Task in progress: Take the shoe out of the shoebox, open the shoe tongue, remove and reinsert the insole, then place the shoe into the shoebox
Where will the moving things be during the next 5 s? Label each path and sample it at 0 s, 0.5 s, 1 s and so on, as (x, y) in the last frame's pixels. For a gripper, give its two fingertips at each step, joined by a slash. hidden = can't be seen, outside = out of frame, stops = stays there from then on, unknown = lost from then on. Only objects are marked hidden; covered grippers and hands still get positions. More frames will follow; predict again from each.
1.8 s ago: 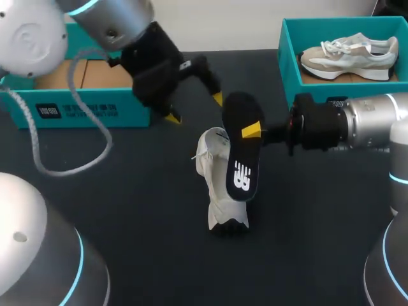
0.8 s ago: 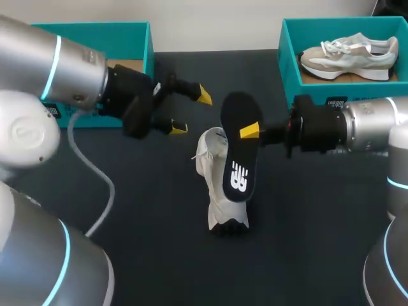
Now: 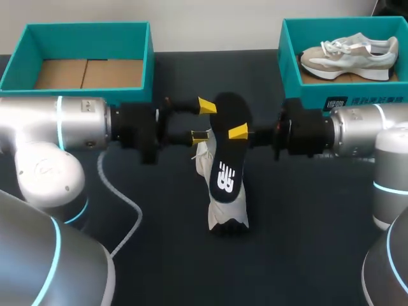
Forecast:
black insole: (229, 147) (225, 146) (223, 146) (222, 147) (214, 152) (206, 155) (204, 155) (204, 155) (203, 158) (199, 171) (201, 190)
robot's left gripper: (215, 113)/(208, 138) (228, 122)/(225, 135) (234, 126)/(232, 133) (234, 129)/(233, 131) (228, 134)/(228, 137) (218, 141)/(218, 144) (218, 141)/(218, 144) (218, 141)/(218, 143) (218, 141)/(218, 143) (216, 160)/(215, 162) (215, 181)/(215, 183)
robot's right gripper: (228, 140)/(228, 141) (224, 139)/(224, 140) (221, 139)/(221, 140) (222, 140)/(222, 141) (242, 135)/(244, 149) (255, 138)/(263, 142) (257, 136)/(267, 131) (266, 148)/(267, 126) (272, 155)/(261, 122) (263, 161)/(253, 127) (258, 172)/(250, 139)

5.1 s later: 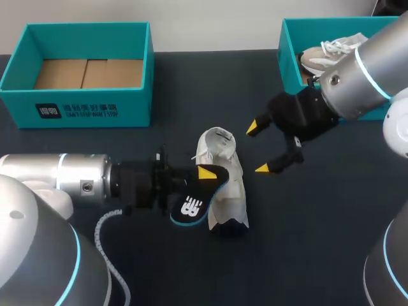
black insole: (201, 194) (202, 194) (202, 194) (202, 194) (213, 204) (217, 205) (220, 206) (224, 203) (225, 197) (225, 191) (228, 189)
robot's left gripper: (216, 181)/(216, 183) (216, 181)/(216, 183) (216, 181)/(216, 183) (216, 181)/(216, 183) (225, 192)/(225, 195) (231, 192)/(231, 194) (232, 193)/(232, 196) (234, 194)/(234, 196) (234, 191)/(234, 194) (231, 187)/(231, 189) (238, 184)/(238, 186)
robot's right gripper: (258, 173)/(250, 140) (258, 177)/(253, 144) (254, 190)/(251, 157) (245, 192)/(243, 158) (243, 191)/(241, 158) (250, 196)/(248, 163) (257, 196)/(254, 163) stops

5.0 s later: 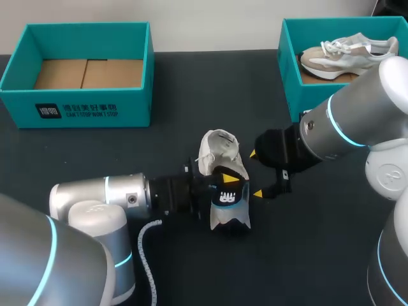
black insole: (228, 189) (226, 189) (226, 189) (226, 188) (226, 188) (227, 189) (227, 190) (227, 190) (226, 186) (225, 179) (225, 177)
robot's left gripper: (238, 184)/(238, 186) (238, 183)/(238, 185) (238, 187)/(238, 189) (235, 184)/(236, 186) (237, 181)/(237, 183) (234, 174)/(236, 185) (233, 174)/(234, 185) (226, 184)/(227, 194) (223, 192)/(223, 194) (220, 187)/(221, 189) (225, 181)/(226, 190)

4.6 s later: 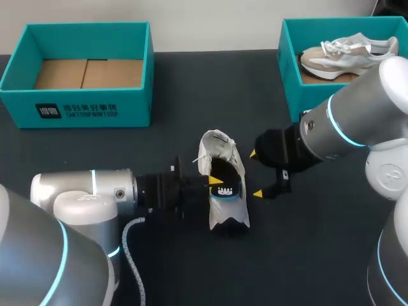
robot's left gripper: (221, 186)/(221, 188) (226, 181)/(227, 190) (229, 192)/(229, 193) (225, 185)/(225, 187) (228, 177)/(227, 191) (227, 192)/(227, 193) (223, 187)/(223, 189) (228, 181)/(227, 194) (230, 197)/(229, 199) (227, 194)/(227, 195) (226, 178)/(224, 196)

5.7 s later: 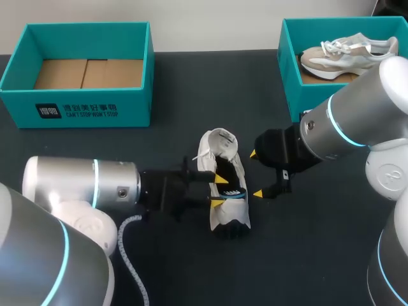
robot's left gripper: (226, 186)/(223, 201) (226, 176)/(224, 201) (219, 157)/(207, 192) (224, 149)/(201, 178) (228, 150)/(198, 173) (227, 149)/(193, 166) (233, 155)/(200, 163) (223, 168)/(217, 169) (223, 173)/(222, 173) (226, 188)/(225, 189) (230, 196)/(229, 196)
robot's right gripper: (257, 196)/(254, 163) (257, 196)/(254, 163) (257, 196)/(254, 163) (260, 194)/(256, 161) (280, 185)/(274, 151) (302, 171)/(292, 137) (307, 166)/(298, 131) stops

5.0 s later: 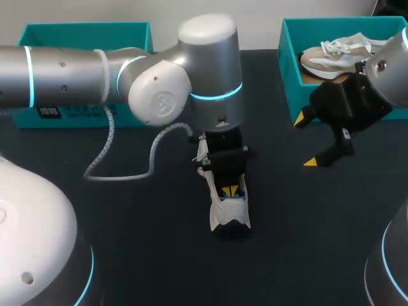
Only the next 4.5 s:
black insole: (225, 173) (225, 177) (225, 178) (225, 178) (225, 178) (225, 180) stops
robot's left gripper: (230, 196)/(229, 196) (233, 201)/(232, 201) (228, 209)/(227, 209) (232, 213)/(232, 213) (228, 205)/(227, 205) (228, 211)/(227, 212) (230, 214)/(230, 214) (228, 205)/(228, 205) (226, 197)/(226, 197) (228, 200)/(228, 200)

